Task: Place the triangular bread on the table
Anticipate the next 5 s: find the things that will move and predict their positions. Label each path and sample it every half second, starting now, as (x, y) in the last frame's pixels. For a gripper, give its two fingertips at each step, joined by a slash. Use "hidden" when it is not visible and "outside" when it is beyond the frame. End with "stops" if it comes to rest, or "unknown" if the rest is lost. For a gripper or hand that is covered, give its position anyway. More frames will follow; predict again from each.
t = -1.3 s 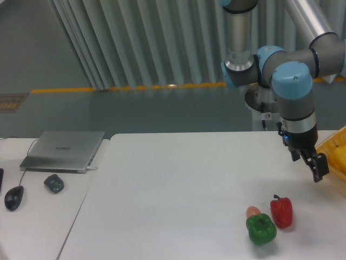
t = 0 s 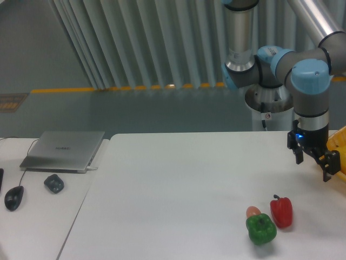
triangular bread: hidden hidden hidden hidden hidden hidden hidden hidden hidden (326, 174) (297, 175)
gripper: (325, 179)/(300, 164) (339, 176)/(317, 158) outside outside outside outside outside outside outside (332, 170)/(330, 169) (296, 172)/(294, 170)

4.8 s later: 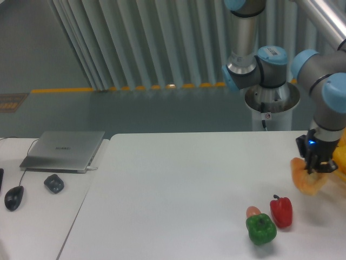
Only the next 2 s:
triangular bread: (308, 177) (283, 174) (281, 180) (278, 185) (276, 191)
red bell pepper: (282, 212) (282, 212) (285, 220) (288, 228) (291, 236)
gripper: (310, 171)/(308, 169) (286, 169)/(284, 167) (272, 166)/(268, 162) (281, 175)/(266, 153) (283, 175)/(267, 154)

